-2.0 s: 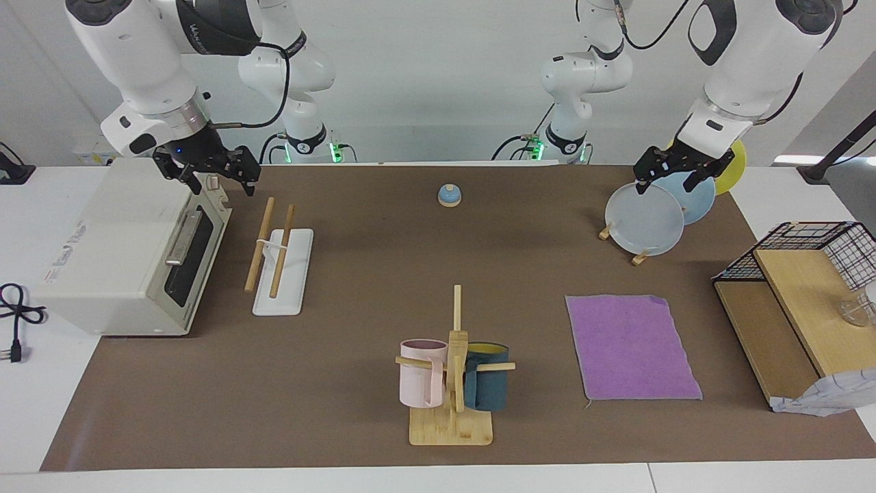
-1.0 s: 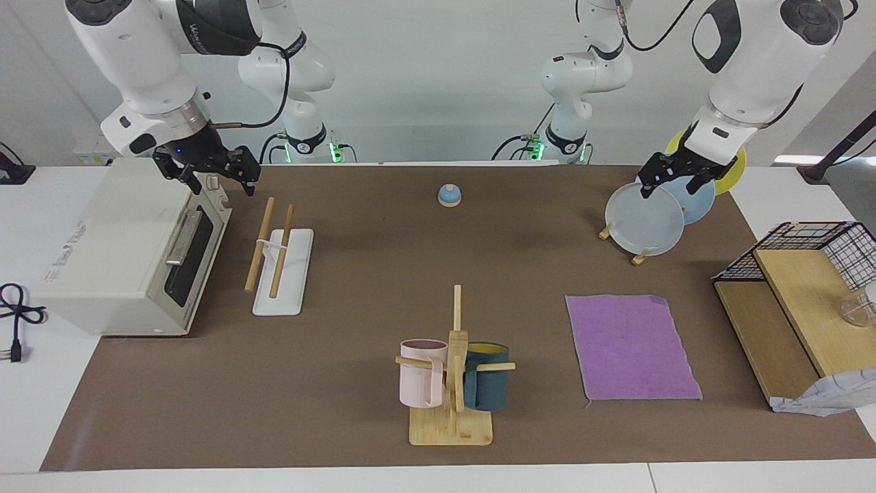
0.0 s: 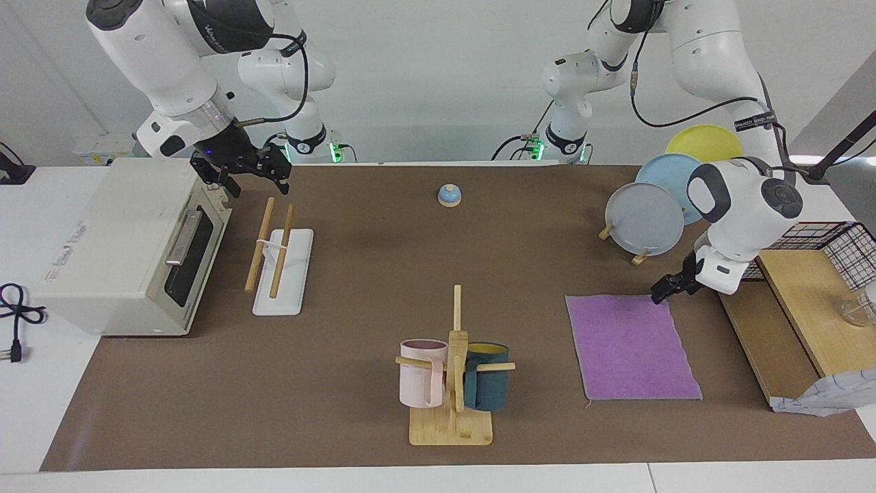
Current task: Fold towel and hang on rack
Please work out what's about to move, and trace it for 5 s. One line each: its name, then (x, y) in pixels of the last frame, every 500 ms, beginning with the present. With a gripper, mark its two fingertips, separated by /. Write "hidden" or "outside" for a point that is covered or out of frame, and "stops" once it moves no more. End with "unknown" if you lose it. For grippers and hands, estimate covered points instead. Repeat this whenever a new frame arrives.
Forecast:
purple and grey towel: (631, 348) (631, 348) (631, 348) (631, 348) (631, 348) (628, 346) (590, 341) stops
robot's left gripper: (657, 302)/(688, 293) (658, 312)/(678, 304) (656, 310)/(673, 302) (663, 306)/(664, 305) (663, 305)/(664, 305) (598, 296)/(599, 296) (562, 295)/(563, 295) (554, 290)/(585, 289) (586, 299)/(620, 304) (579, 308)/(606, 312) (587, 311)/(593, 312)
robot's right gripper: (238, 193)/(284, 190) (272, 199)/(309, 197) (321, 208)/(352, 209) (348, 214)/(371, 219) (368, 220)/(386, 229) (378, 222)/(394, 232) (378, 222)/(394, 232) (382, 221)/(398, 231) stops

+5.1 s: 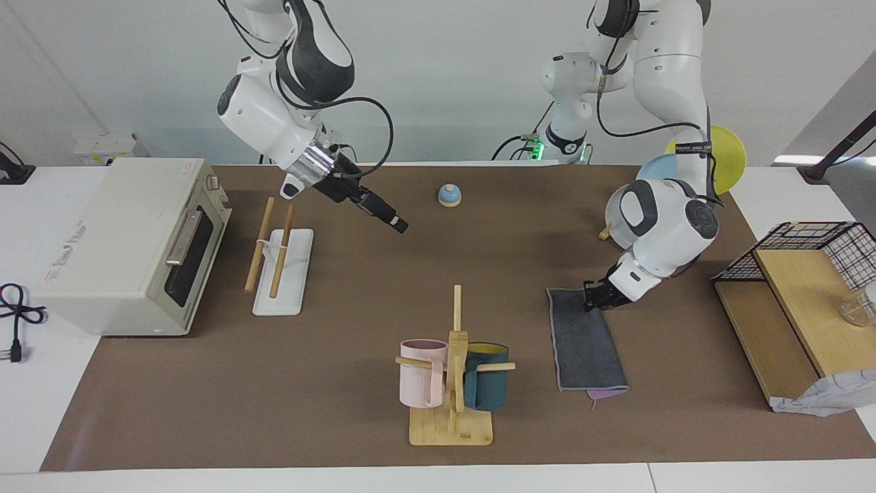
purple and grey towel: (587, 341) (588, 330) (589, 291) (535, 244) (481, 225) (485, 223) (486, 225) (482, 225) (427, 260) (360, 255) (287, 252)
robot's left gripper: (589, 311)/(591, 311) (596, 310)/(597, 310) (586, 271)/(586, 271) (544, 223)/(545, 223) (492, 199)/(492, 199) (490, 200)/(490, 199) (491, 200)/(490, 200) (491, 201)/(490, 200) (497, 211)/(492, 187) (543, 225)/(556, 204) (597, 228)/(629, 218)
robot's right gripper: (388, 219)/(405, 229) (389, 219)/(403, 231) (395, 214)/(404, 233) (427, 194)/(427, 220) (484, 179)/(488, 201) (479, 202)/(486, 224) (488, 220)/(491, 228) (489, 223)/(489, 224) (435, 242)/(436, 242) (351, 243)/(351, 243) (271, 244)/(271, 244)

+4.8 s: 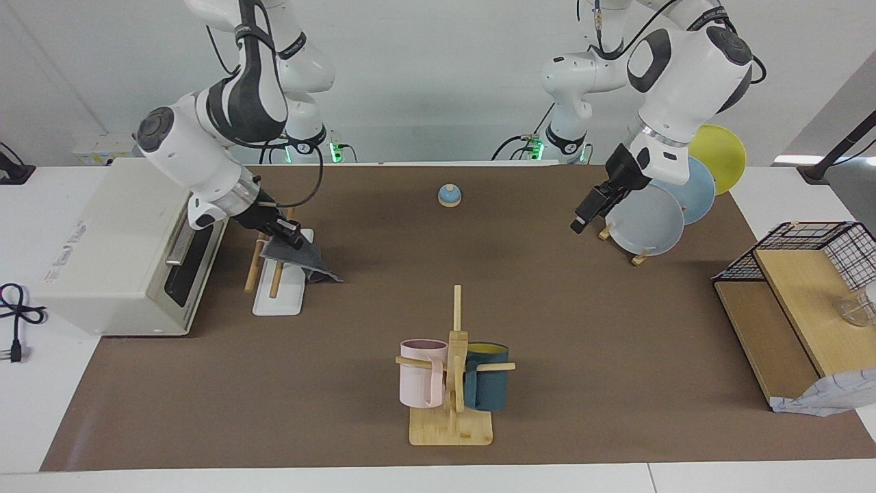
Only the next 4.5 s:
purple and grey towel: (298, 257) (266, 243) (260, 241) (272, 244) (279, 246) stops
robot's left gripper: (580, 230)/(604, 216) (624, 214)/(667, 209) (624, 196)/(670, 195) (626, 192)/(673, 190) (625, 196)/(671, 194) (634, 195)/(680, 194) stops
robot's right gripper: (297, 246)/(297, 246) (248, 240)/(249, 240) (235, 238)/(236, 238) (217, 237)/(234, 238) (192, 221)/(236, 223) (182, 179)/(234, 179) (196, 171)/(247, 170) (190, 172)/(241, 172) (171, 170)/(223, 172) (152, 166)/(203, 170)

